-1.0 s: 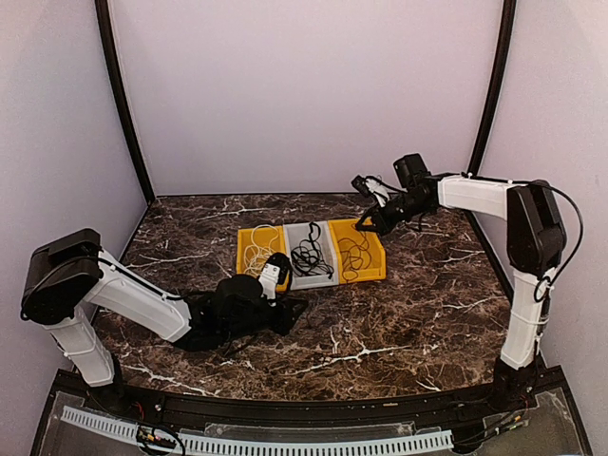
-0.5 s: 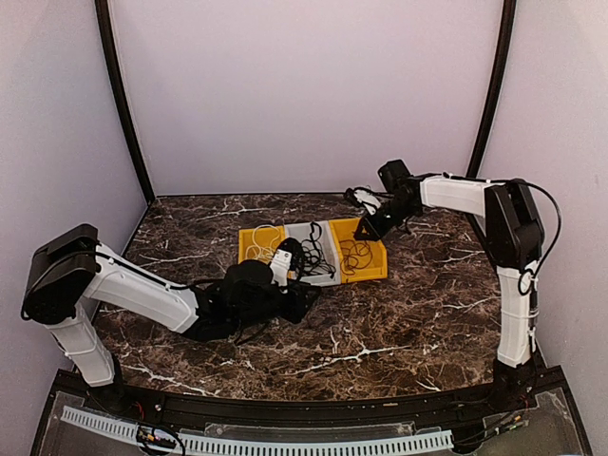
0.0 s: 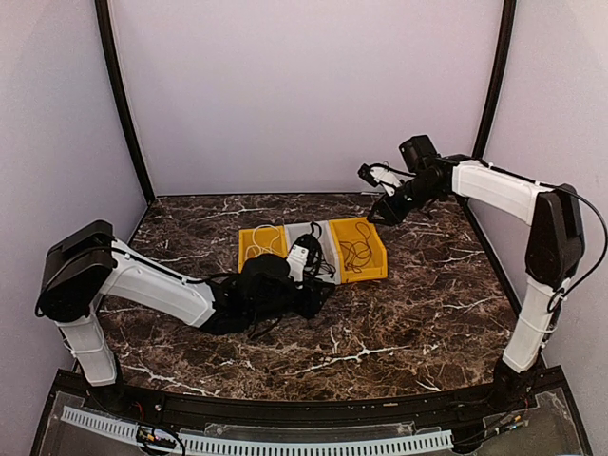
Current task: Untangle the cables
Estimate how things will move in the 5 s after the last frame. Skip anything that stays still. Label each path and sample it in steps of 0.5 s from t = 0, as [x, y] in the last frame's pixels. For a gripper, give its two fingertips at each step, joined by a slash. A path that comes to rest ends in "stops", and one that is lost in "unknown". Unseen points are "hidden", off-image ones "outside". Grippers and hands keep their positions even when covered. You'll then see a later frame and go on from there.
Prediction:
robot's left gripper: [322, 282]/[334, 287] [342, 262]/[360, 267] [353, 263]/[360, 265] [357, 241]/[357, 241] [357, 235]/[365, 235] [329, 233]/[350, 235] [312, 272]/[324, 280] [316, 287]/[328, 293] [315, 296]/[321, 298] [315, 304]/[316, 304] [300, 309]/[300, 309]
robot's right gripper: [368, 221]/[376, 212] [374, 241]/[380, 232] [398, 238]/[405, 228] [415, 230]/[421, 222] [414, 238]/[415, 223] [445, 229]/[418, 196] [446, 229]/[417, 197] [405, 261]/[407, 244] [400, 264]/[403, 249] [385, 281]/[388, 268] [353, 297]/[354, 285]

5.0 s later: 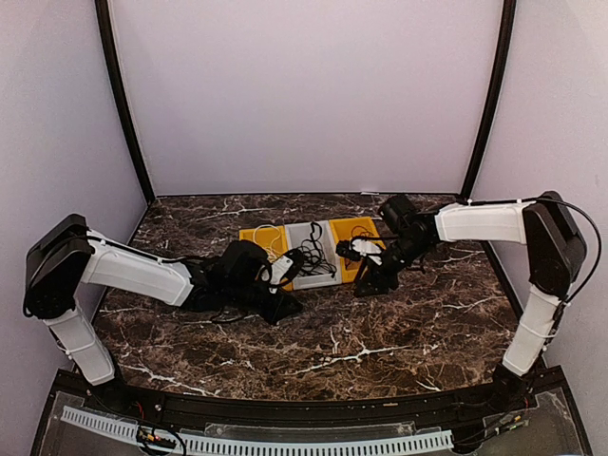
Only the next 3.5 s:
thin black cable: [311, 314] [311, 314] [326, 294] [354, 254] [358, 243] [359, 248] stops
robot's left gripper: [301, 308]/[301, 308] [294, 315]/[294, 315] [291, 314]/[291, 314] [290, 299]/[290, 299] [355, 213]/[355, 213] [353, 232]/[354, 232] [343, 230]/[358, 232] [319, 196]/[345, 201]
robot's right gripper: [355, 295]/[356, 283] [328, 310]/[327, 296] [333, 301]/[332, 300] [395, 227]/[395, 227] [395, 202]/[395, 202] [363, 232]/[363, 232] [364, 233]/[369, 230] [397, 194]/[410, 185]

